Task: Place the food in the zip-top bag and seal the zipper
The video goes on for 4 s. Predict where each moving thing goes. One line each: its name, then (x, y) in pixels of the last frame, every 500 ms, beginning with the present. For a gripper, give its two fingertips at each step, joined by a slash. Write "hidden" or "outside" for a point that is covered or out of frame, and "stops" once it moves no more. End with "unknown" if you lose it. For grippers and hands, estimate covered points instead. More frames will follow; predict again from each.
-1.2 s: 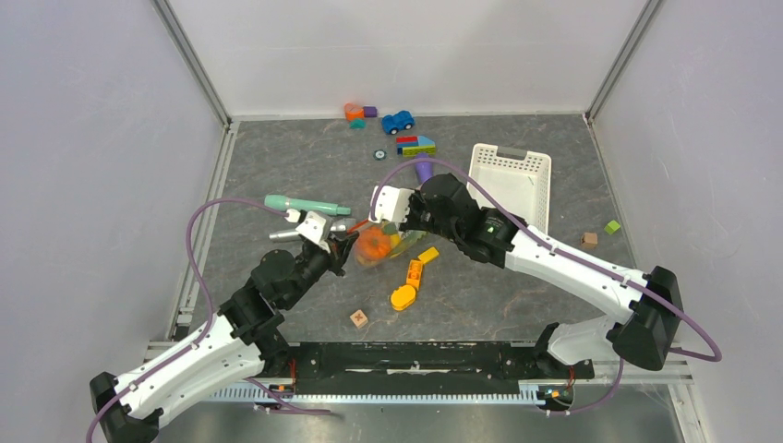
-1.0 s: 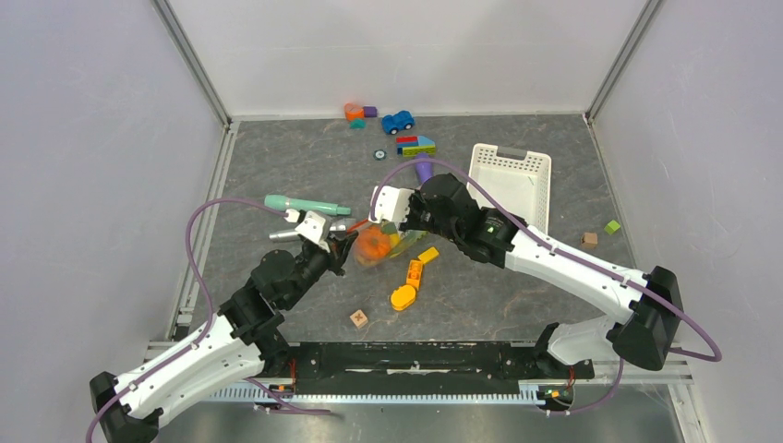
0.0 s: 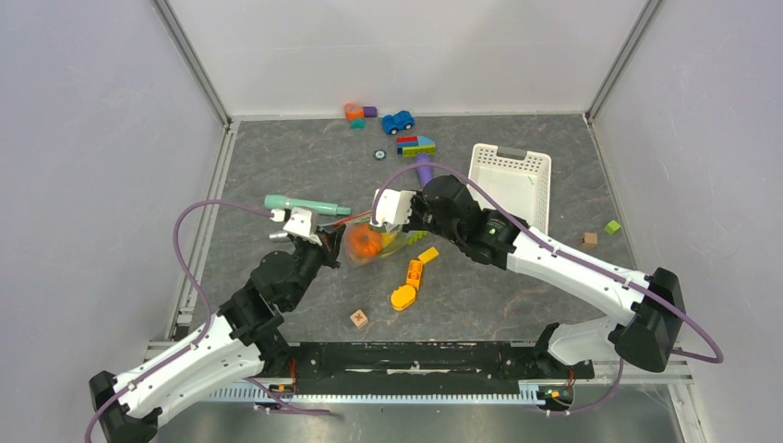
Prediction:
clear zip-top bag with toy food: (374, 239) (370, 237) (367, 236) (365, 235) (366, 235) (377, 241) (397, 258) (416, 274) (416, 274)
robot's left gripper: (342, 222)/(342, 222) (338, 220)/(338, 220) (334, 220)/(334, 220) (329, 221)/(329, 221) (330, 221)/(330, 221) (329, 221)/(350, 228) (323, 209)/(357, 220) (316, 208)/(353, 204) (282, 223)/(312, 206)
robot's right gripper: (414, 198)/(414, 195) (428, 197)/(428, 195) (432, 197)/(433, 194) (437, 194)/(437, 192) (441, 191)/(442, 189) (438, 201)/(442, 182) (433, 222)/(441, 181) (454, 168)/(487, 140) (570, 193)/(604, 209)

